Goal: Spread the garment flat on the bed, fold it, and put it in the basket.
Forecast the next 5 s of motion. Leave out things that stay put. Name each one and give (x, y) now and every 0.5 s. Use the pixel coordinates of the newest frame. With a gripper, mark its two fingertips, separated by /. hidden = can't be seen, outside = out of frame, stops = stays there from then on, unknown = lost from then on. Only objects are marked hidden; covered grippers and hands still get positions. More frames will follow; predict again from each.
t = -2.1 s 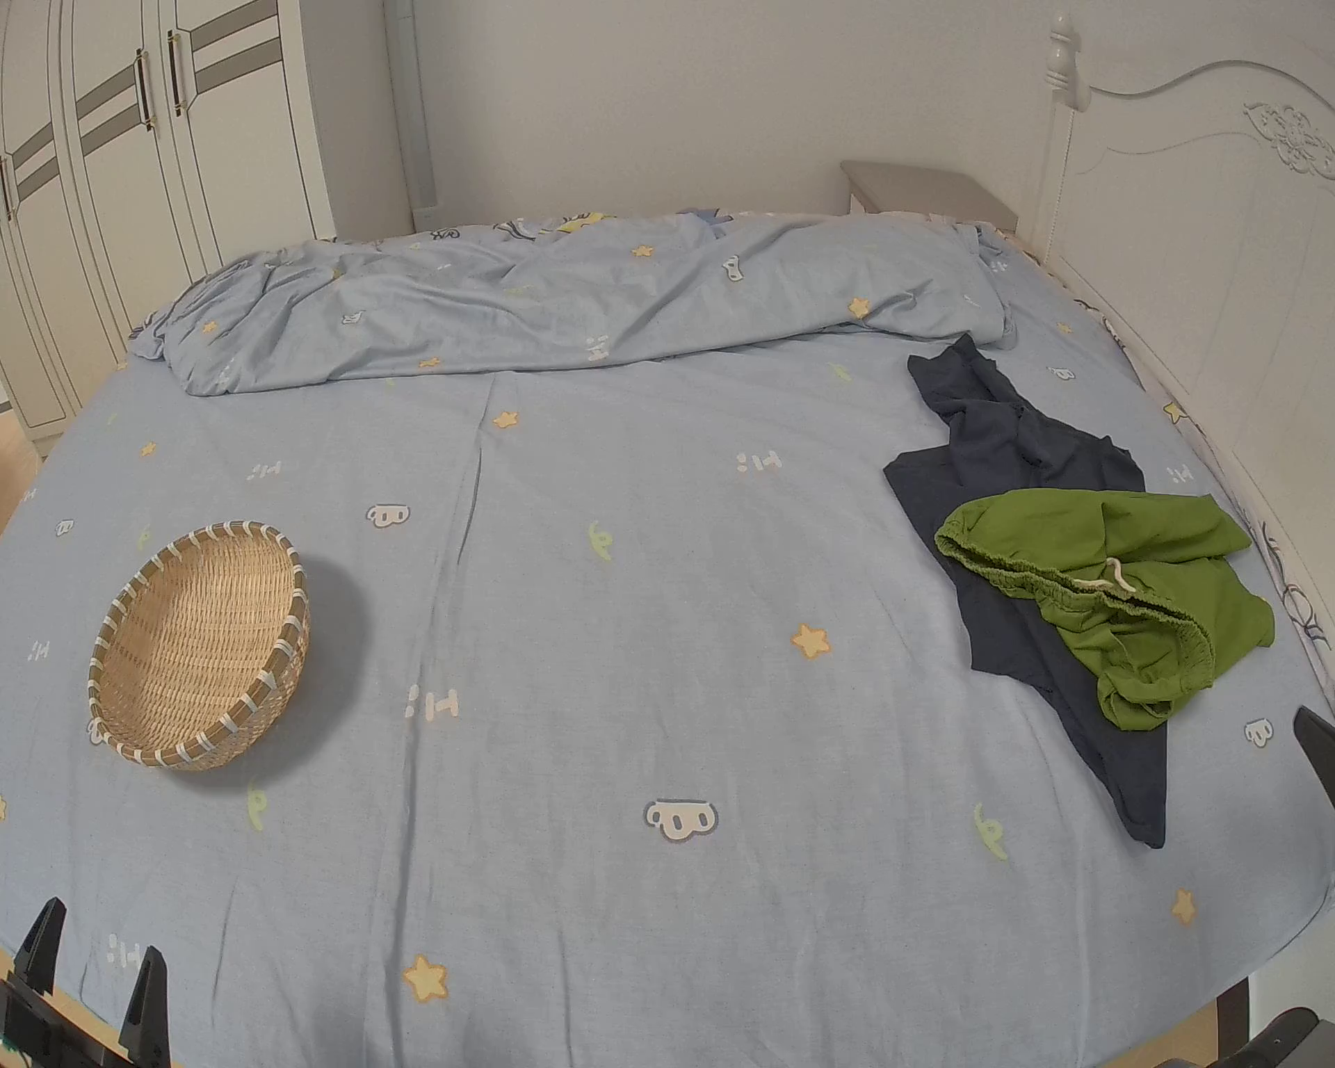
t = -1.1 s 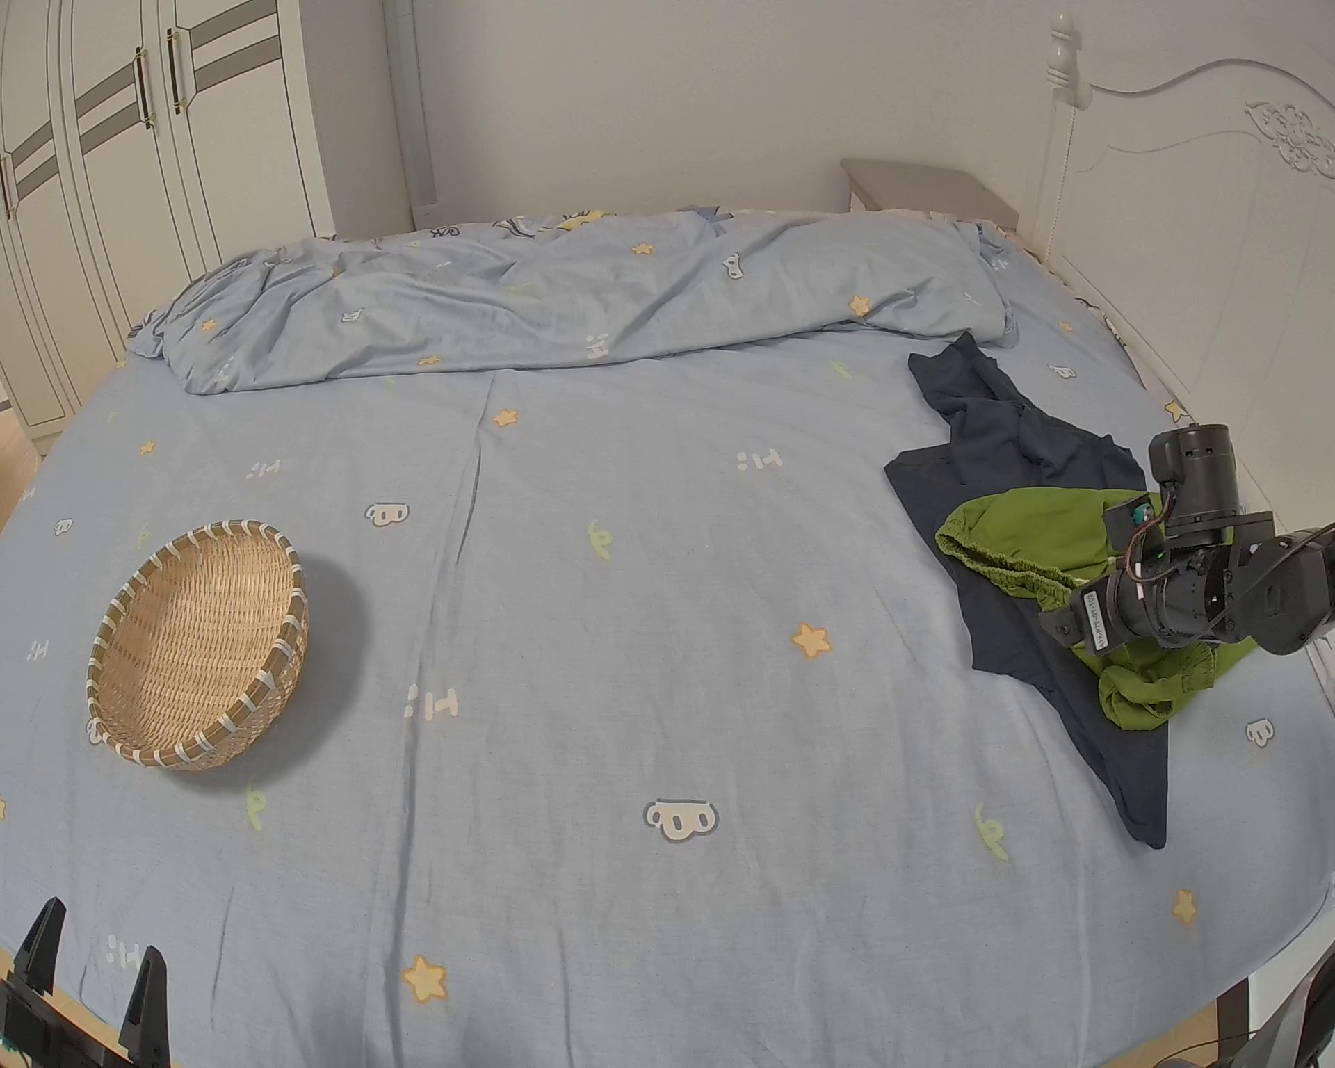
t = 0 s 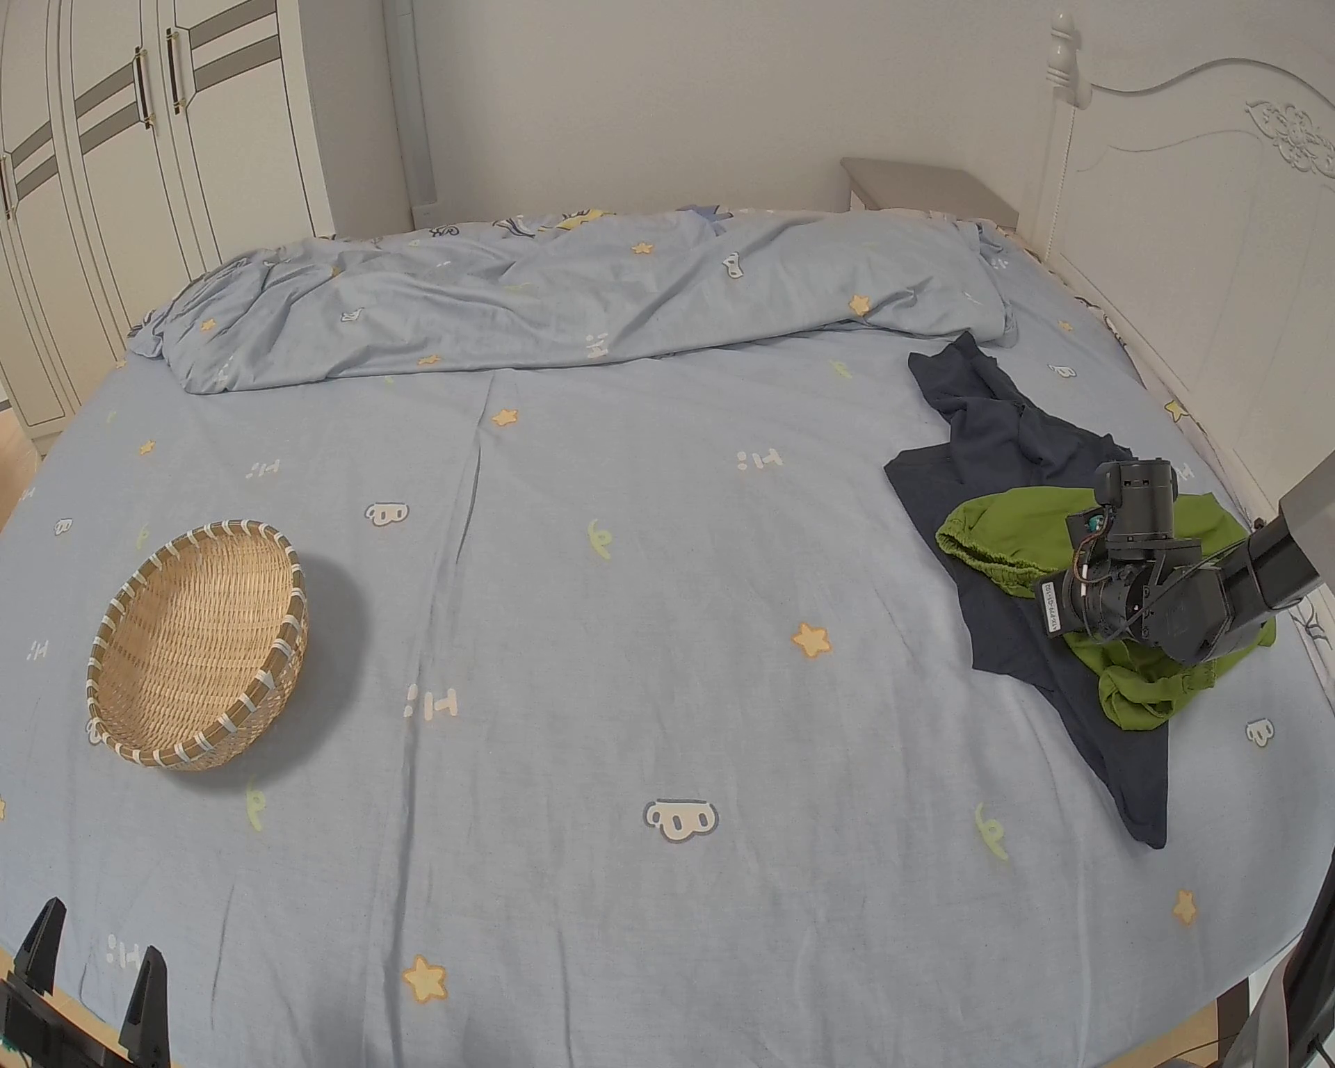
green drawstring shorts: (1118, 586) (1118, 582) (1039, 596) (943, 620) (796, 688) (741, 744) stops
robot's left gripper: (62, 898)/(158, 948) (62, 898)/(158, 948) (62, 898)/(157, 948) (62, 898)/(157, 948) (62, 898)/(157, 948) (62, 898)/(157, 948) (62, 898)/(157, 948) (62, 898)/(159, 949) outside/(61, 890) (99, 810)/(137, 881) (369, 959)/(446, 1059)
robot's right gripper: (1041, 587)/(1082, 572) (1050, 559)/(1059, 556) (960, 534)/(972, 534) (752, 440)/(768, 441) (582, 506)/(600, 507) (514, 622)/(655, 610) (793, 482)/(912, 507) (991, 525)/(1084, 560) (1023, 554)/(1112, 579) (1000, 597)/(1093, 611) (983, 628)/(1079, 636)

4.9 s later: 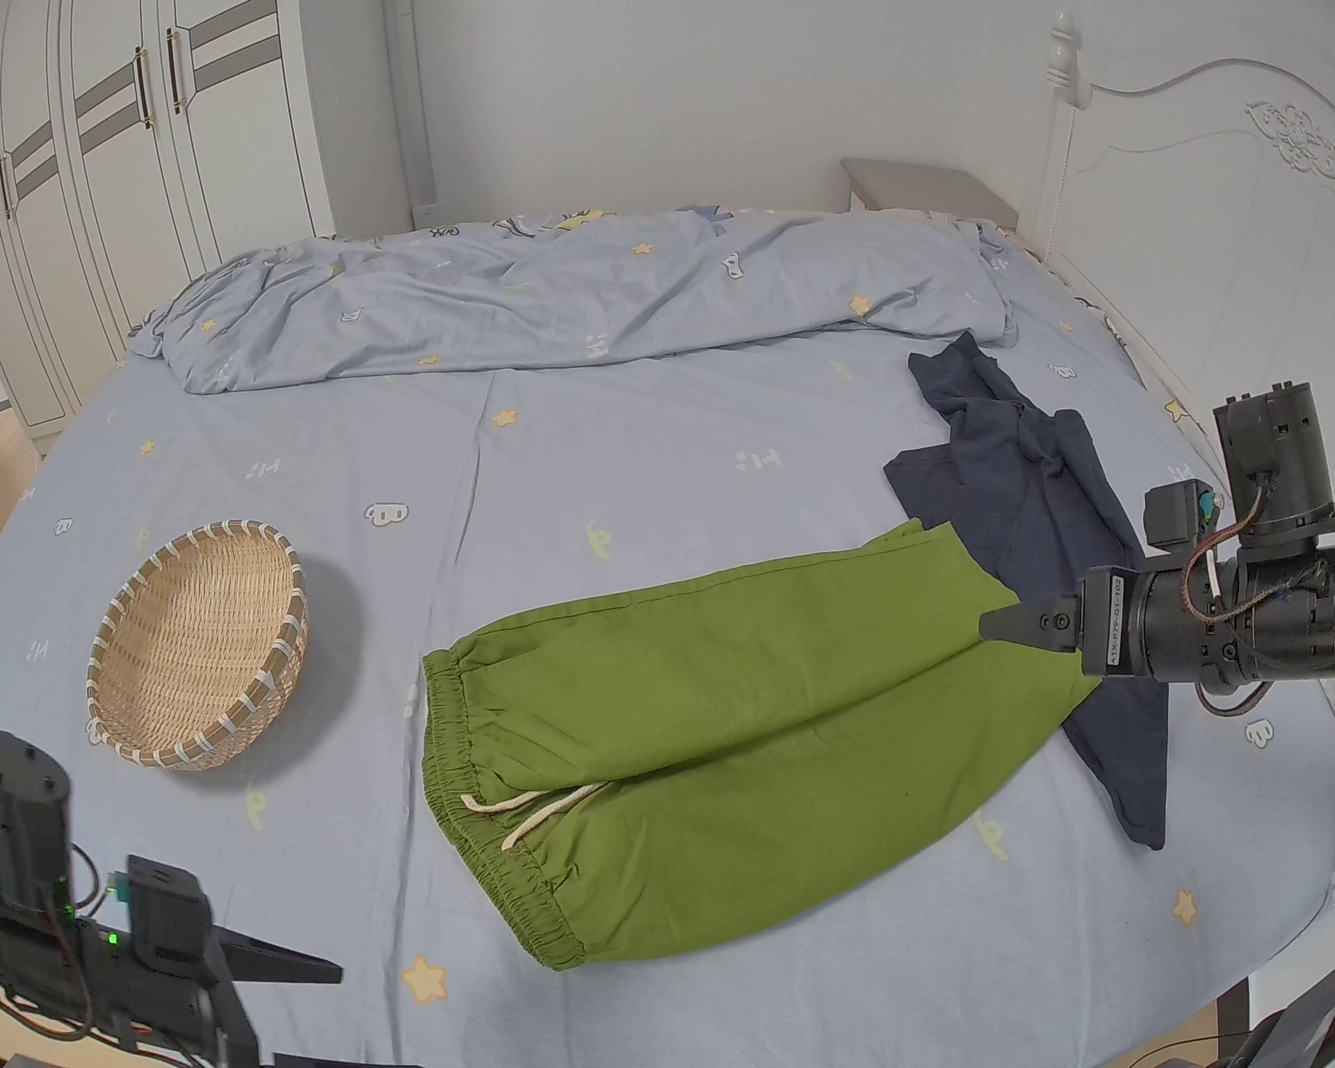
green drawstring shorts: (741, 741) (741, 741) (741, 741) (741, 741) (741, 740) (741, 739) (741, 736) (722, 761) (674, 789) (665, 789) (661, 788)
robot's left gripper: (338, 966)/outside (464, 957)/(545, 1042) (504, 975)/outside (528, 939)/(612, 1031) (545, 914)/(631, 1005) (563, 928)/(595, 960) (578, 935)/(588, 944) (488, 978)/(497, 981) (385, 972)/(392, 973) (352, 955)/(359, 956) (348, 938)/(354, 938)
robot's right gripper: (985, 625)/(1080, 633) (972, 647)/(1069, 653) (967, 659)/(1064, 664) (967, 660)/(1064, 665) (966, 663)/(1063, 667) (966, 663)/(1063, 668) (967, 664)/(1064, 668) (969, 679)/(1066, 678) (1007, 703)/(1091, 710) (995, 780)/(1052, 790) (983, 830)/(1023, 844)

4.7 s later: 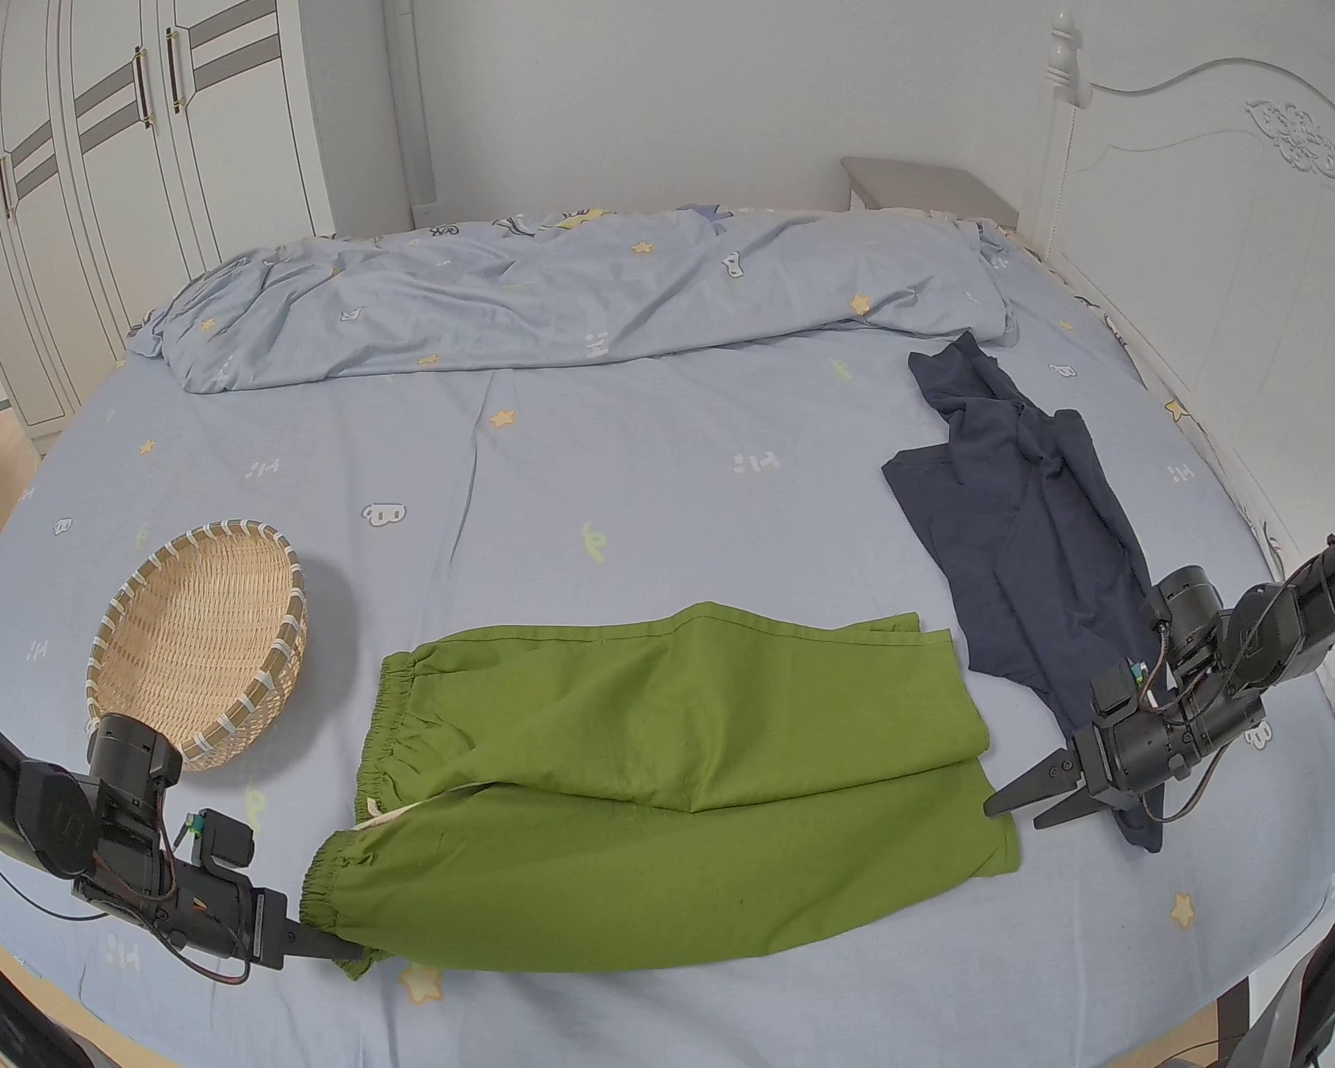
green drawstring shorts: (661, 789) (661, 788) (661, 787) (661, 786) (661, 786) (660, 785) (659, 808) (656, 850) (656, 872) (655, 883) (654, 888)
robot's left gripper: (350, 949)/(357, 951) (347, 935)/(354, 936) (348, 934)/(355, 935) (349, 933)/(356, 934) (350, 934)/(356, 935) (344, 929)/(351, 930) (323, 935)/(329, 936) (298, 954)/(304, 955) (308, 994)/(314, 996) (306, 1022)/(312, 1025) (306, 1035)/(328, 1044)
robot's right gripper: (988, 809)/(1037, 820) (981, 824)/(1009, 846) (980, 827)/(1011, 848) (964, 840)/(996, 856) (958, 849)/(985, 857) (976, 859)/(978, 859) (997, 892)/(1002, 891) (1019, 978)/(1024, 975) (1007, 991)/(1012, 988) (1002, 998)/(1007, 995) (986, 1013)/(1018, 992)

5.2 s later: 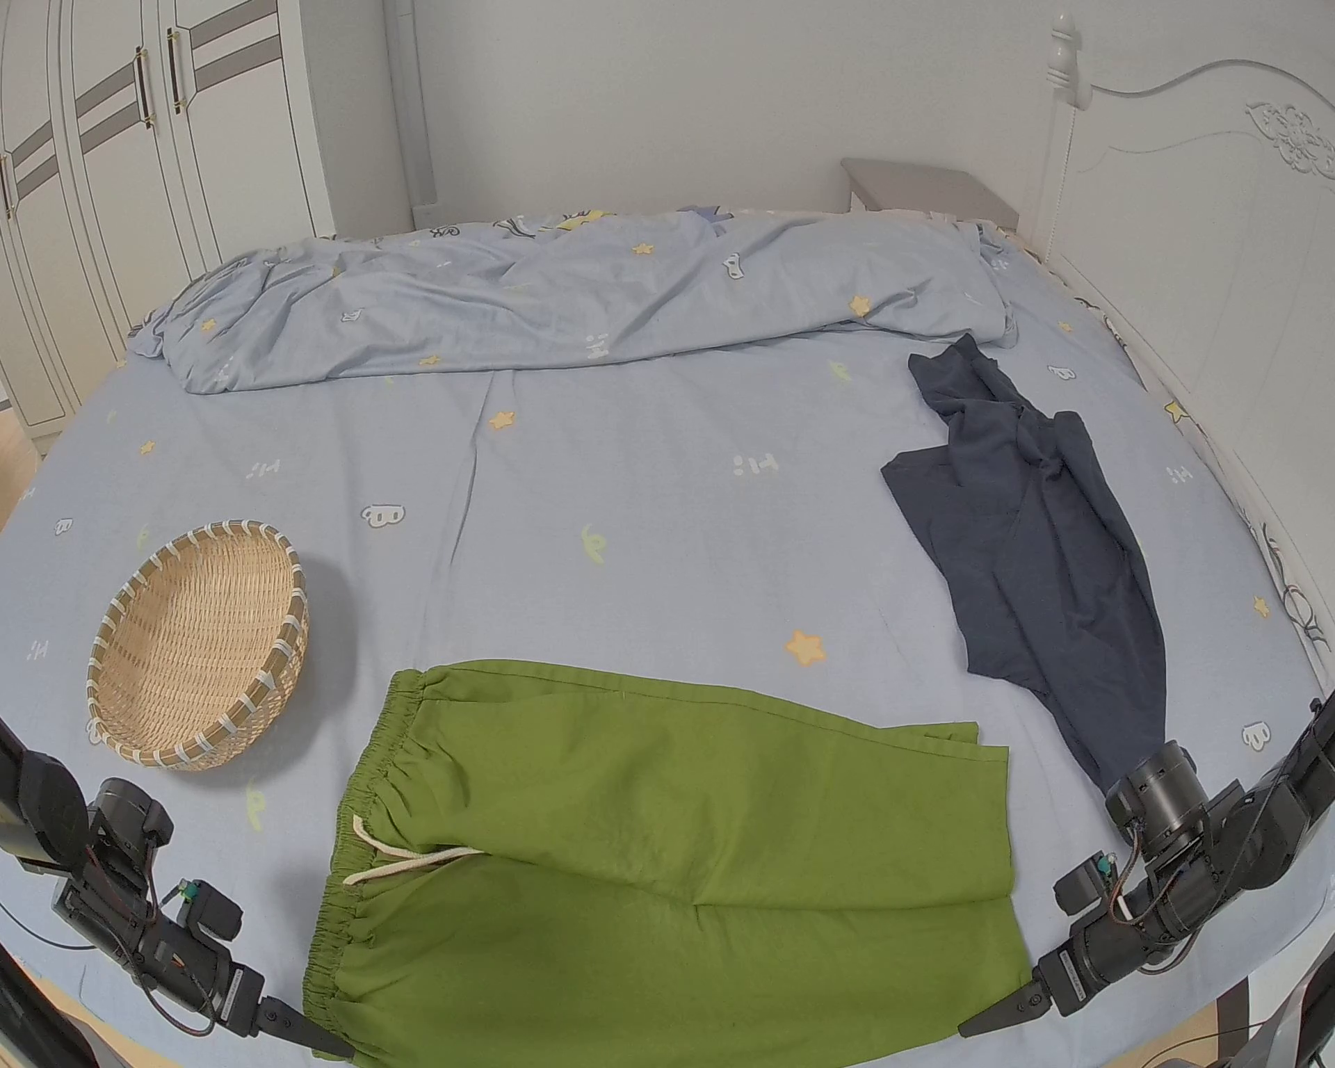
robot's left gripper: (289, 1027)/(349, 1052) (262, 971)/(324, 995) (246, 758)/(306, 723) (342, 638)/(407, 598) (380, 667)/(445, 632) (395, 686)/(458, 654) (424, 682)/(430, 679) (403, 670)/(409, 667) stops
robot's right gripper: (969, 1025)/(1029, 984) (995, 977)/(1056, 934) (1026, 790)/(1085, 763) (1001, 715)/(1060, 706) (986, 735)/(1045, 728) (984, 738)/(1043, 730) (987, 738)/(1045, 732) (973, 702)/(1029, 724) (952, 754)/(1010, 764) (960, 776)/(992, 780) (977, 780)/(981, 780)

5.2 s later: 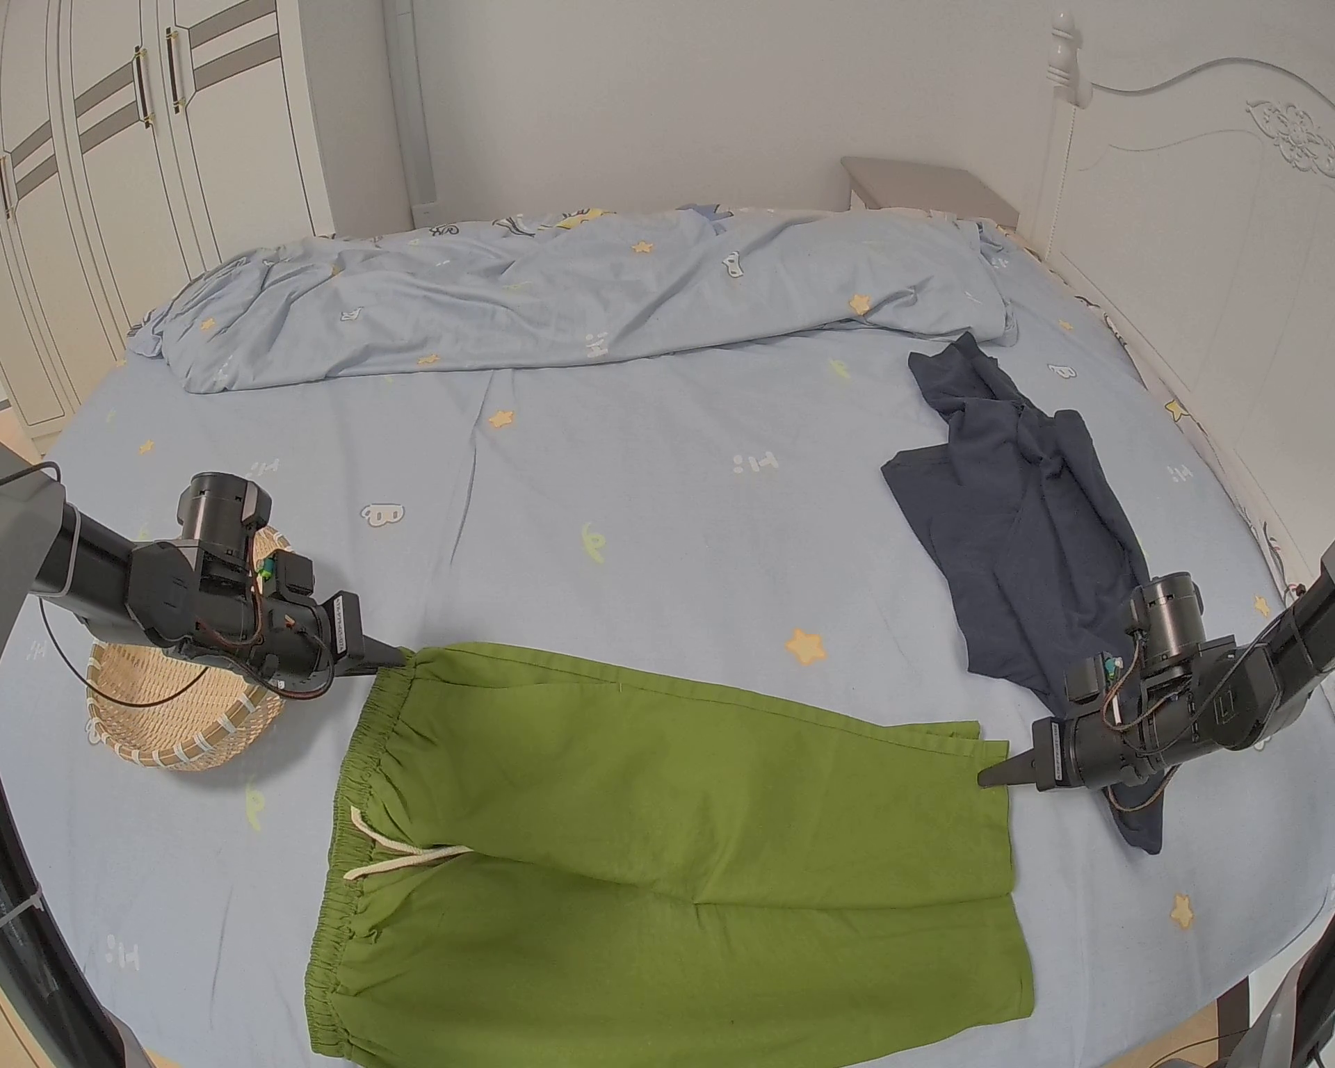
green drawstring shorts: (655, 880) (653, 868) (659, 821) (660, 788) (661, 771) (660, 779) (660, 787) stops
woven wicker basket: (194, 649) (198, 647) (198, 647) (198, 647) (196, 647) (186, 650) (175, 653) (167, 655) stops
robot's left gripper: (395, 660)/(400, 657) (375, 638)/(381, 635) (342, 609)/(348, 606) (330, 564)/(335, 560) (325, 560)/(330, 557) (331, 571)/(336, 568) (343, 577)/(349, 574) (320, 586)/(391, 559) (315, 596)/(384, 554) (304, 876)/(365, 848) (316, 972)/(373, 954)
robot's right gripper: (983, 778)/(986, 778) (990, 740)/(994, 740) (946, 586)/(951, 586) (895, 513)/(900, 513) (872, 470)/(878, 470) (857, 489)/(862, 489) (845, 507)/(857, 506) (805, 515)/(888, 507) (864, 538)/(948, 540) (967, 703)/(1047, 708) (1018, 760)/(1093, 765)

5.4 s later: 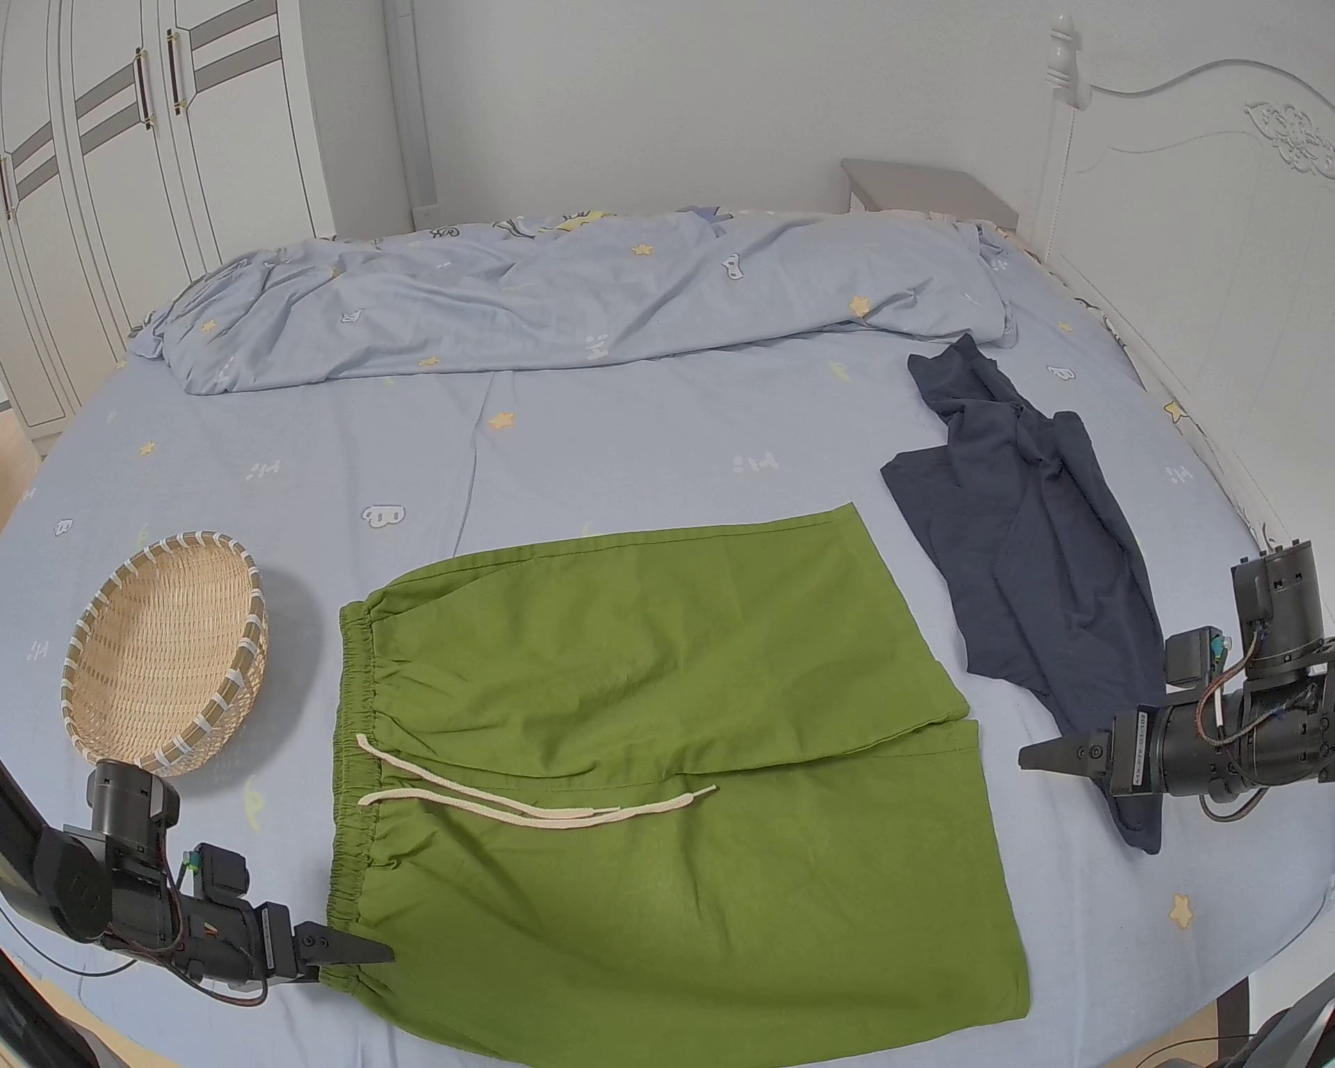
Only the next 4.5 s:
robot's left gripper: (331, 969)/(389, 953) (337, 968)/(399, 960) (360, 977)/(365, 977) (314, 978)/(319, 977) (308, 971)/(314, 971) (308, 969)/(314, 969) stops
robot's right gripper: (1024, 757)/(1098, 760) (1025, 756)/(1099, 760) (1026, 763)/(1100, 767) (1011, 891)/(1085, 877) (975, 1051)/(1035, 1016) (945, 1050)/(1004, 1016) (917, 1055)/(972, 1021) (915, 1044)/(967, 1010) (970, 1023)/(973, 1020) (979, 1027)/(983, 1024)

